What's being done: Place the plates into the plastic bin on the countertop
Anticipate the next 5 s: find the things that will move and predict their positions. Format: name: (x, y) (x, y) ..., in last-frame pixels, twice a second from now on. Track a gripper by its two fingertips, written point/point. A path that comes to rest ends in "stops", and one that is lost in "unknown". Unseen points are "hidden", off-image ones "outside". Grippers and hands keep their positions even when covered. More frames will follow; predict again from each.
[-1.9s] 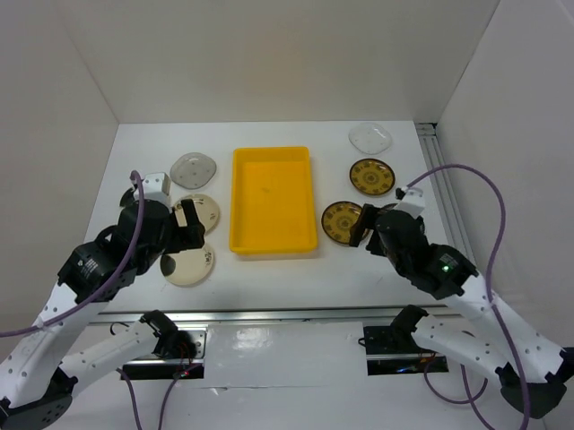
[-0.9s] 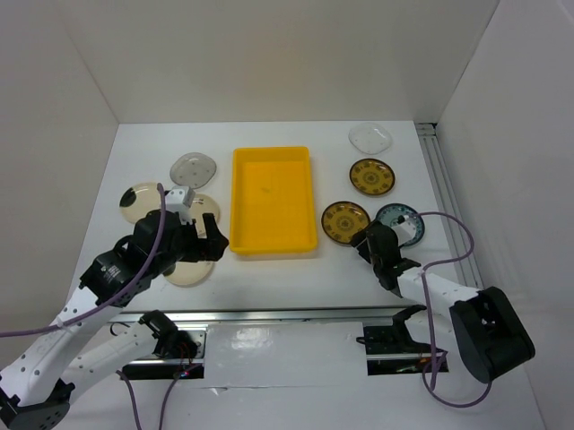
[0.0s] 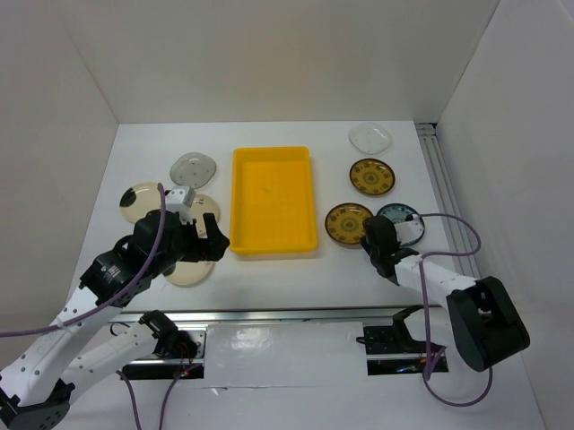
yellow patterned plate: (349, 224) (323, 174) (282, 174) (272, 193) stops
cream plate with dark patch: (187, 262) (187, 262) (187, 262) (187, 262) (187, 262) (187, 262) (187, 261) (191, 256) (191, 239) (191, 215) (266, 197)
robot's left gripper: (198, 238)/(228, 239) (194, 237)/(225, 237) (189, 236)/(220, 234) (187, 236)/(219, 233) (177, 245)/(207, 233) (164, 281)/(182, 255) (174, 293)/(186, 268) (179, 280)/(183, 271) (183, 272)/(183, 271) (171, 234)/(172, 234) (242, 200)/(243, 200)
robot's right gripper: (369, 236)/(369, 236) (358, 185)/(358, 185) (297, 175)/(297, 175) (291, 189)/(293, 190) (261, 187)/(289, 188) (253, 196)/(279, 189) (267, 204)/(291, 196) (276, 202)/(300, 196) (286, 193)/(309, 188) (305, 186)/(331, 184) (343, 181)/(371, 185)

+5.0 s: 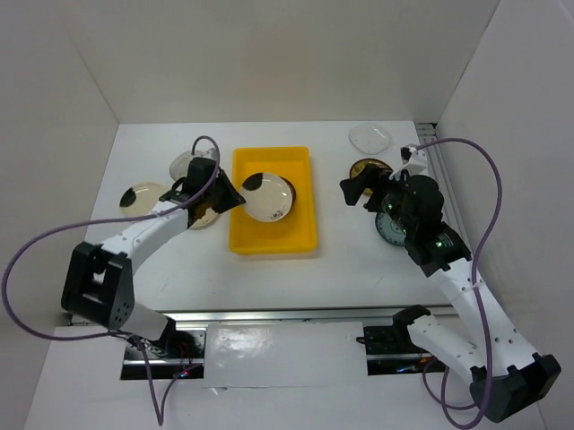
cream plate with dark patch: (265, 197) (270, 186) (269, 189) (274, 194) stops
blue patterned plate: (399, 225) (399, 225) (399, 225) (399, 225) (399, 225) (399, 225) (396, 224) (398, 212) (366, 190) (284, 174) (276, 187)
robot's left gripper: (242, 200)/(243, 200) (250, 184)/(251, 184) (247, 191)/(257, 186) (239, 184)/(265, 175) (219, 217)/(247, 212) (210, 226)/(239, 223) (209, 228)/(238, 226) (201, 229)/(231, 226) (183, 230)/(212, 220) (160, 233)/(184, 213) (136, 229)/(154, 204)
robot's right gripper: (343, 181)/(371, 185) (345, 190)/(373, 194) (346, 191)/(374, 195) (368, 212)/(392, 228) (399, 229)/(415, 252) (403, 233)/(415, 253) (407, 238)/(410, 244) (410, 239)/(410, 240) (394, 194)/(395, 195) (306, 173)/(307, 173) (295, 176)/(298, 176)

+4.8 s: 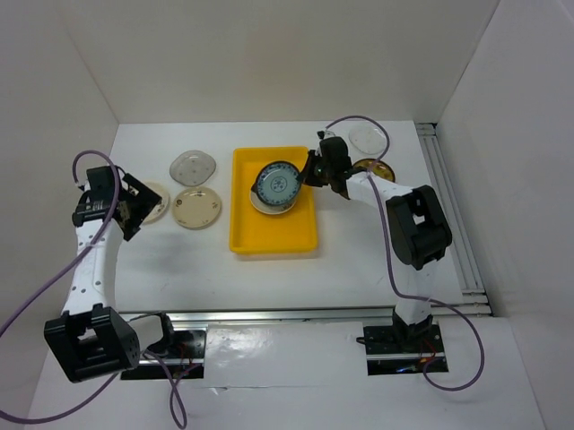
blue patterned plate: (278, 183) (274, 193) stops
cream plate with dark patch: (144, 202) (144, 202) (144, 202) (144, 202) (144, 202) (146, 200) (162, 191) (193, 167) (276, 170) (275, 182) (273, 189)
robot's left gripper: (139, 227)/(158, 202) (136, 240)/(151, 214) (143, 259)/(148, 230) (147, 240)/(147, 215) (152, 228)/(152, 210) (150, 223)/(150, 219) (148, 219)/(148, 217) (147, 185)/(147, 184) (255, 179)/(256, 178) (256, 186)/(257, 185) (242, 200)/(262, 186)
robot's right gripper: (298, 178)/(299, 178) (282, 177)/(300, 178) (258, 195)/(279, 183) (267, 238)/(285, 224) (268, 236)/(286, 222) (272, 230)/(291, 216) (277, 229)/(296, 215) (287, 226)/(309, 214) (327, 211)/(355, 210) (332, 213)/(360, 214) (328, 216)/(356, 218)

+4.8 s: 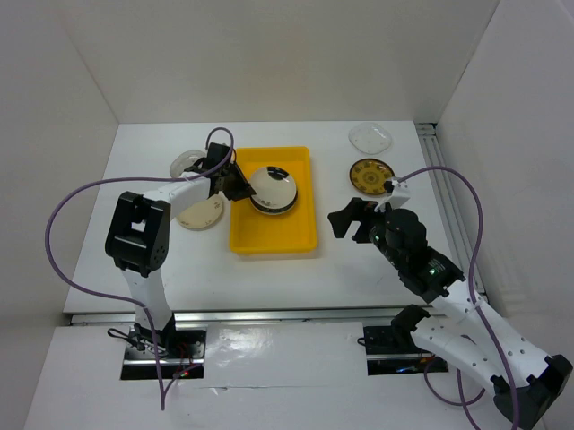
yellow patterned plate: (372, 176) (372, 176) (372, 176) (372, 176) (370, 173) (334, 171) (300, 173) (279, 186) (275, 191) stops
robot's left gripper: (251, 195)/(255, 192) (242, 178)/(264, 165) (206, 202)/(229, 190) (180, 225)/(203, 212) (173, 228)/(195, 214) (168, 231)/(190, 215) (167, 231)/(190, 215) (167, 232)/(190, 216) (174, 244)/(194, 225) (180, 252)/(194, 231) (181, 232)/(189, 214)
robot's right gripper: (331, 214)/(359, 215) (328, 220)/(355, 225) (381, 205)/(396, 224) (385, 176)/(394, 189) (388, 184)/(388, 184) (373, 175)/(373, 175) (313, 175)/(313, 175) (298, 183)/(298, 183) (268, 175)/(293, 175) (272, 177)/(299, 174) (290, 209)/(315, 205)

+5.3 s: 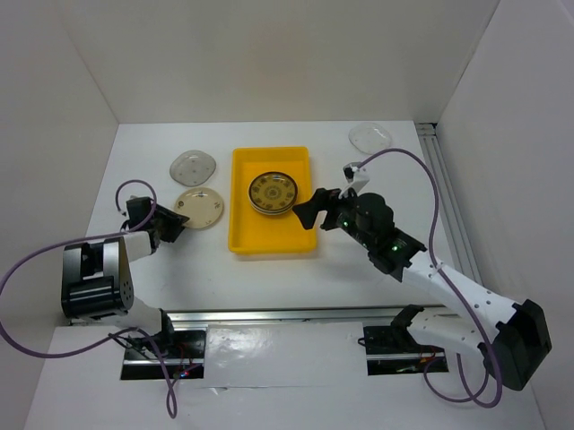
cream plate with small motifs: (199, 208) (199, 207) (207, 201) (255, 174) (272, 184) (273, 189) stops
clear glass plate: (370, 138) (370, 138) (370, 138) (370, 138) (370, 138) (370, 138) (370, 138) (370, 138) (367, 148) (357, 158) (296, 144)
robot's left gripper: (182, 227)/(187, 218) (185, 219)/(185, 219) (175, 209)/(175, 209) (239, 185)/(239, 185) (248, 191)/(255, 187) (236, 175)/(258, 163) (205, 213)/(232, 205) (187, 229)/(215, 220) (184, 230)/(211, 220) (180, 229)/(206, 218) (179, 229)/(206, 218)
robot's right gripper: (294, 206)/(320, 202) (304, 204)/(330, 201) (320, 201)/(347, 200) (327, 199)/(355, 200) (332, 200)/(359, 203) (335, 199)/(361, 206) (366, 171)/(382, 187) (373, 139)/(386, 154) (383, 149)/(383, 149) (378, 167)/(378, 167) (310, 141)/(310, 141)

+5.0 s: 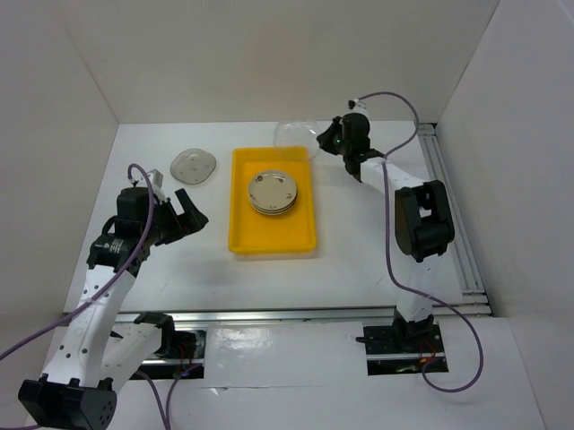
clear glass plate: (298, 141) (276, 175) (274, 186) stops
smoky grey glass plate: (193, 167) (193, 167) (193, 167) (193, 167) (193, 167) (193, 166) (191, 165) (195, 162) (261, 139) (269, 164) (275, 183)
robot's left gripper: (179, 229)/(206, 218) (179, 229)/(206, 218) (179, 228)/(206, 218) (183, 233)/(207, 218) (183, 232)/(197, 209) (179, 191)/(185, 171) (181, 181)/(182, 176) (173, 180)/(173, 180) (243, 148)/(243, 148) (253, 178)/(253, 178) (246, 182)/(263, 175)
robot's right gripper: (319, 139)/(319, 139) (296, 165)/(296, 165) (291, 171)/(295, 170) (287, 162)/(313, 160) (302, 209)/(326, 205) (302, 222)/(326, 217) (302, 222)/(326, 217) (312, 225)/(337, 220) (316, 226)/(341, 221) (319, 230)/(344, 225) (320, 232)/(345, 227)

